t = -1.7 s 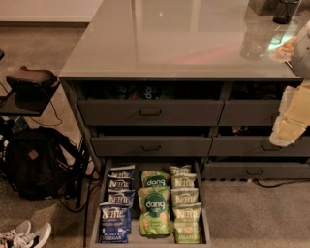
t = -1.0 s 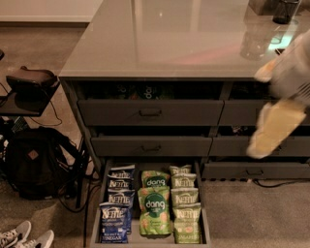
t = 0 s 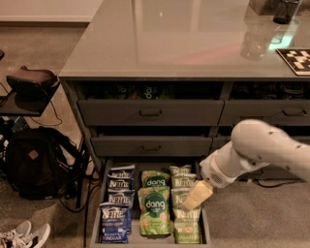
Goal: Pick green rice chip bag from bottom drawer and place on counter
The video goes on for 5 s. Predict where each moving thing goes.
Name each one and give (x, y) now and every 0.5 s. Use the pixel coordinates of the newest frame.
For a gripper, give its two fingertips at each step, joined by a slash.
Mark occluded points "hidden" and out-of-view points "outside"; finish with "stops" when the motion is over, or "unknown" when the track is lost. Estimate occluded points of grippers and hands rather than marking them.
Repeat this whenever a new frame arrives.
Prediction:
robot gripper: (185, 208)/(201, 164) (173, 203)/(192, 164) (168, 201)/(186, 165) (164, 199)/(183, 165) (161, 195)/(180, 163) (158, 196)/(173, 166) (157, 196)/(169, 168) (156, 196)/(166, 169) (154, 197)/(165, 170) (153, 197)/(164, 173) (153, 199)/(163, 176)

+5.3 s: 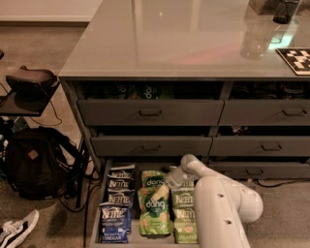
green rice chip bag: (155, 211) (154, 212) (153, 213) (153, 214) (153, 214) (153, 214) (153, 216) (152, 218) (151, 219) (150, 218) (149, 216)
robot gripper: (153, 200)/(163, 177) (151, 201)/(161, 179) (151, 200)/(162, 179) (153, 199)/(164, 178) (152, 200)/(163, 180) (150, 202)/(161, 183) (150, 203)/(160, 186) (151, 201)/(155, 193) (152, 199)/(154, 196) (154, 196)/(155, 194) (155, 193)/(156, 191)

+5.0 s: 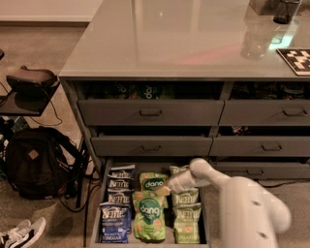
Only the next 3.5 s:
green rice chip bag: (149, 216) (160, 186) (179, 170) (187, 168) (174, 190) (156, 219) (149, 236) (154, 214)
robot gripper: (155, 193)/(156, 191) (166, 176)/(167, 173) (183, 160)/(184, 157) (190, 160)/(192, 157) (178, 183)/(180, 181) (162, 211)/(164, 209) (155, 225)/(156, 223) (155, 205)/(156, 202)

